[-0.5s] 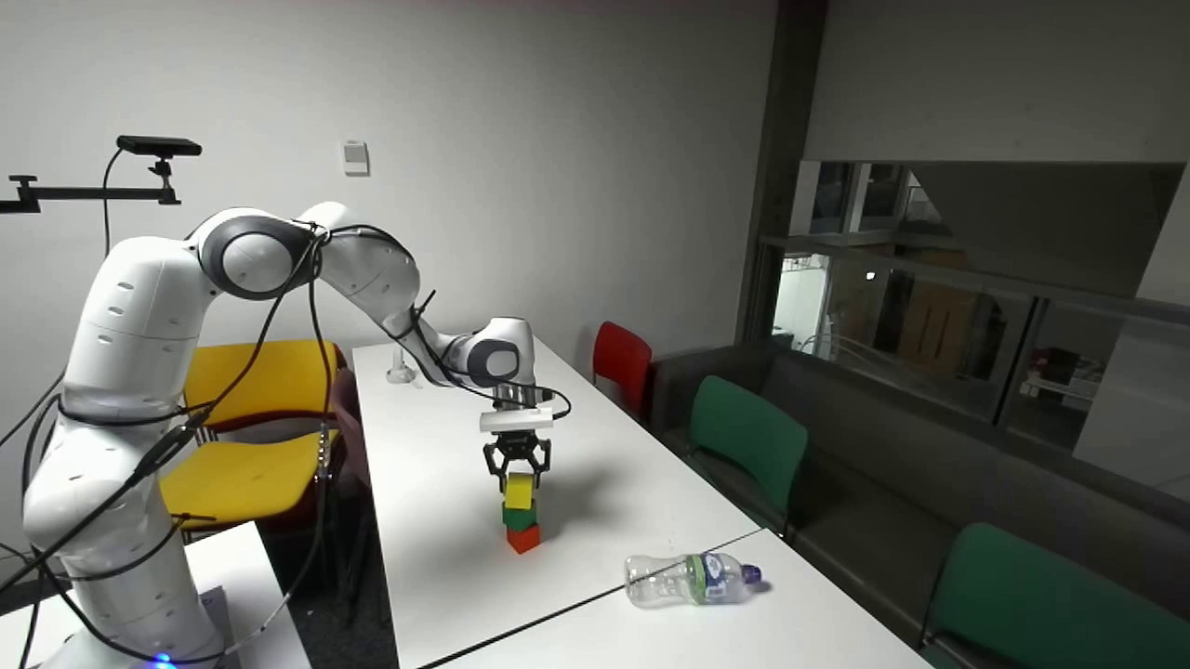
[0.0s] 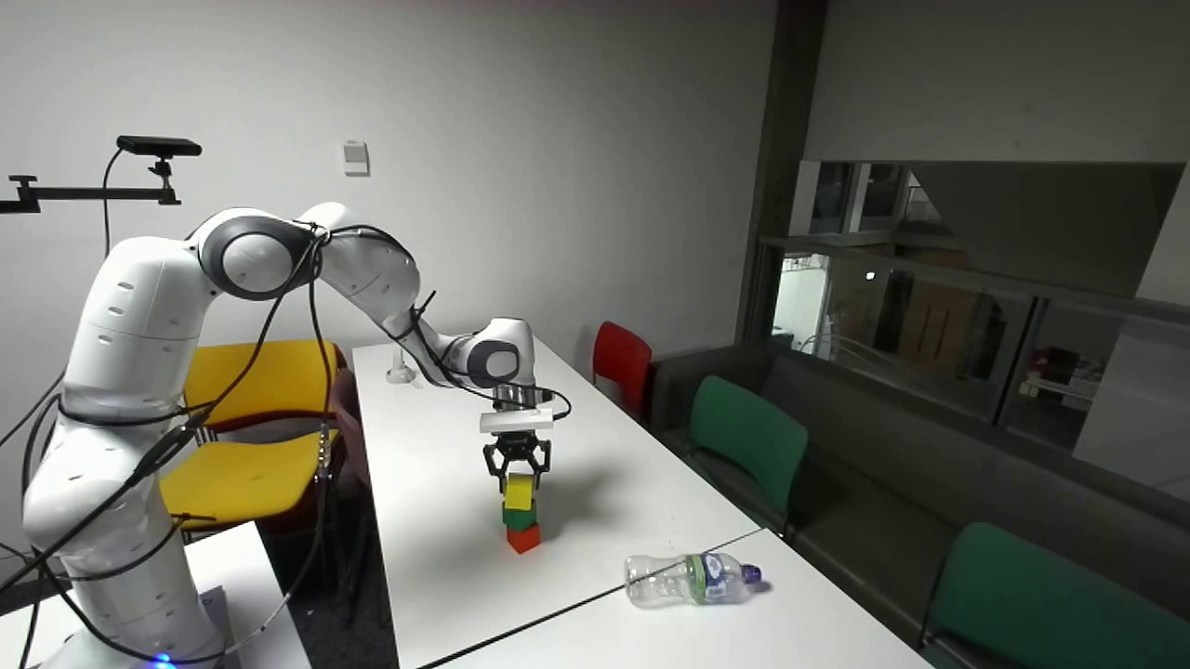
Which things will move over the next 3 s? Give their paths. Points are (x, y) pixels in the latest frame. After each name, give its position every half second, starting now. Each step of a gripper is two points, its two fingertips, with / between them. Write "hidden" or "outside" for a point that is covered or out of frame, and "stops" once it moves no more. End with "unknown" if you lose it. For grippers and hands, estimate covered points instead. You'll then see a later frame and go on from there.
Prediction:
gripper: (535, 493)/(509, 495) (539, 491)/(506, 494) (544, 489)/(502, 493) (555, 480)/(512, 487) (548, 453)/(506, 460) (509, 441)/(468, 444) (501, 413)/(461, 404)

